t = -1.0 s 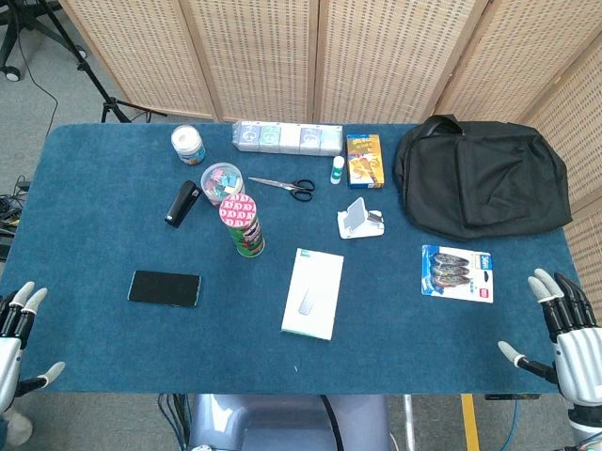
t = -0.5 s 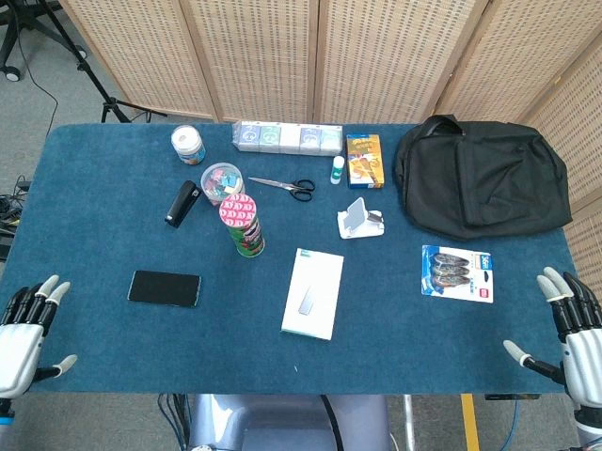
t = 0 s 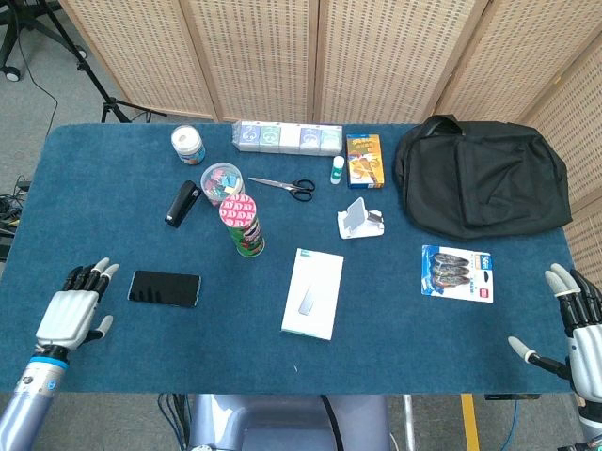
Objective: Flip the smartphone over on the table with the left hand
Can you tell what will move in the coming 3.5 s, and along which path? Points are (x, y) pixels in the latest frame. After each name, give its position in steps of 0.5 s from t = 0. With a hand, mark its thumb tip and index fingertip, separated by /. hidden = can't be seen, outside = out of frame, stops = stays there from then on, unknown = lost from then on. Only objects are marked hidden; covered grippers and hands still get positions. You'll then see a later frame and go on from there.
smartphone with light blue back: (165, 288) (165, 288) (165, 288) (164, 289) (159, 290) (159, 283) (167, 268) (167, 268)
left robot hand: (110, 318)/(117, 266) (143, 310)/(150, 264) (158, 308)/(166, 264) (161, 307)/(169, 264) (157, 307)/(165, 274) (149, 297)/(162, 268) (152, 281)/(166, 232) (140, 287)/(141, 222)

